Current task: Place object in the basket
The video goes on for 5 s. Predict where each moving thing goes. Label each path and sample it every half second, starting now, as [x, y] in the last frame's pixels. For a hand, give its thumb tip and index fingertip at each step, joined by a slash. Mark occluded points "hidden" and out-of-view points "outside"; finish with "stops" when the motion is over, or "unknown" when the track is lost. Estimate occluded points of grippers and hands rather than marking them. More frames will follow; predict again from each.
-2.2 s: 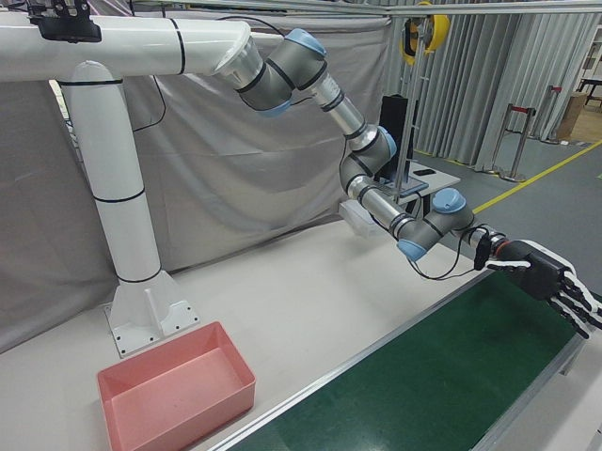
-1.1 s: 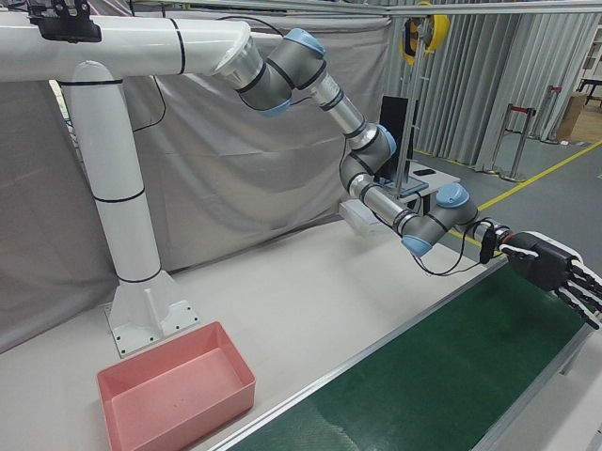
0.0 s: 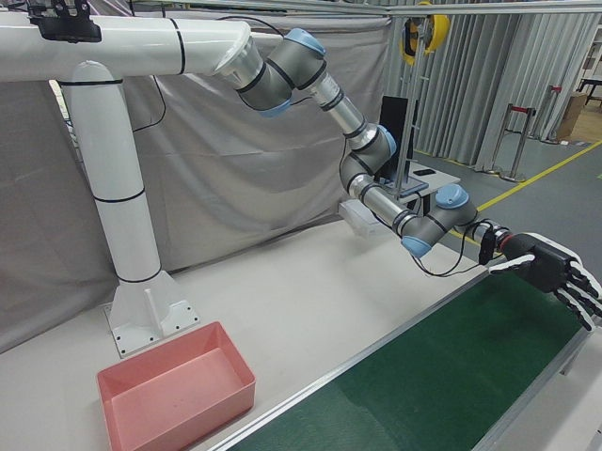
five-fingered robot hand: [489, 271]/[591, 330] [490, 266]/[592, 330] [489, 264]/[591, 332] [483, 272]/[585, 340] [478, 278]/[580, 347] [484, 267]/[590, 332] [489, 255]/[600, 317] [490, 251]/[600, 312] [484, 259]/[597, 325] [477, 268]/[591, 341] [475, 268]/[589, 342]

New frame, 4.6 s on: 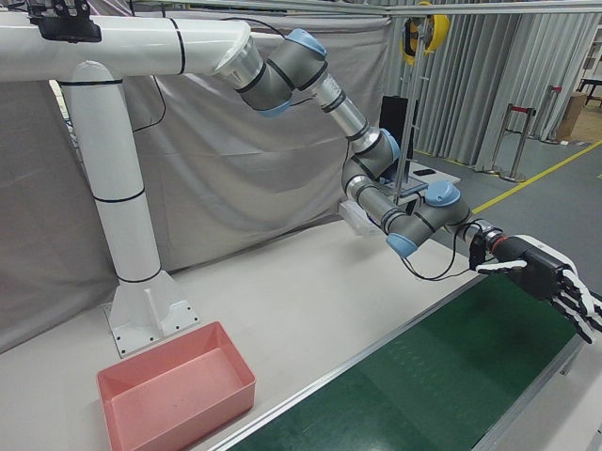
orange drink bottle with yellow cap: hidden hidden hidden [313, 449] [328, 449] [343, 440] [355, 431] [369, 421] [384, 410] [399, 399] [411, 389]
five-fingered robot hand: [476, 269]/[591, 343] [475, 268]/[589, 342] [474, 267]/[588, 341] [472, 266]/[586, 339] [469, 264]/[581, 337] [466, 263]/[577, 333] [462, 255]/[574, 324] [460, 252]/[573, 321] [460, 254]/[575, 322] [459, 256]/[576, 323] [444, 271]/[558, 347]

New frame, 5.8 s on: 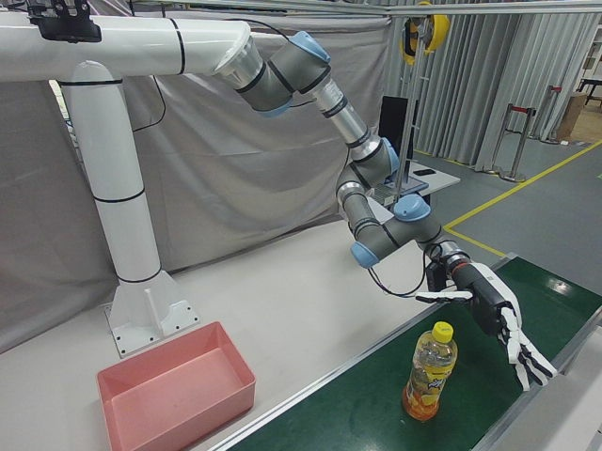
orange drink bottle with yellow cap: [430, 374] [439, 366] [447, 359] [449, 349] [433, 335] [414, 321] [344, 321] [288, 320] [234, 319] [184, 317] [167, 314]
five-fingered robot hand: [416, 297]/[527, 390] [412, 305]/[506, 384] [409, 312]/[486, 379] [402, 315]/[465, 372] [386, 305]/[442, 360] [367, 295]/[416, 350] [308, 291]/[341, 350] [264, 289]/[279, 347] [224, 288]/[219, 344] [186, 286]/[163, 341] [171, 277]/[139, 331]

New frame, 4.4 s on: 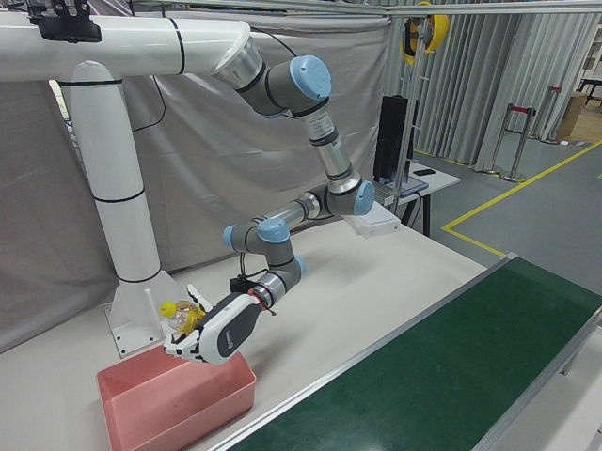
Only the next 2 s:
orange drink bottle with yellow cap: [186, 318] [166, 310] [178, 340] [185, 354] [185, 354]
five-fingered robot hand: [188, 287]/[167, 342] [171, 278]/[142, 332] [170, 267]/[120, 324] [172, 261]/[115, 319] [178, 260]/[123, 318]

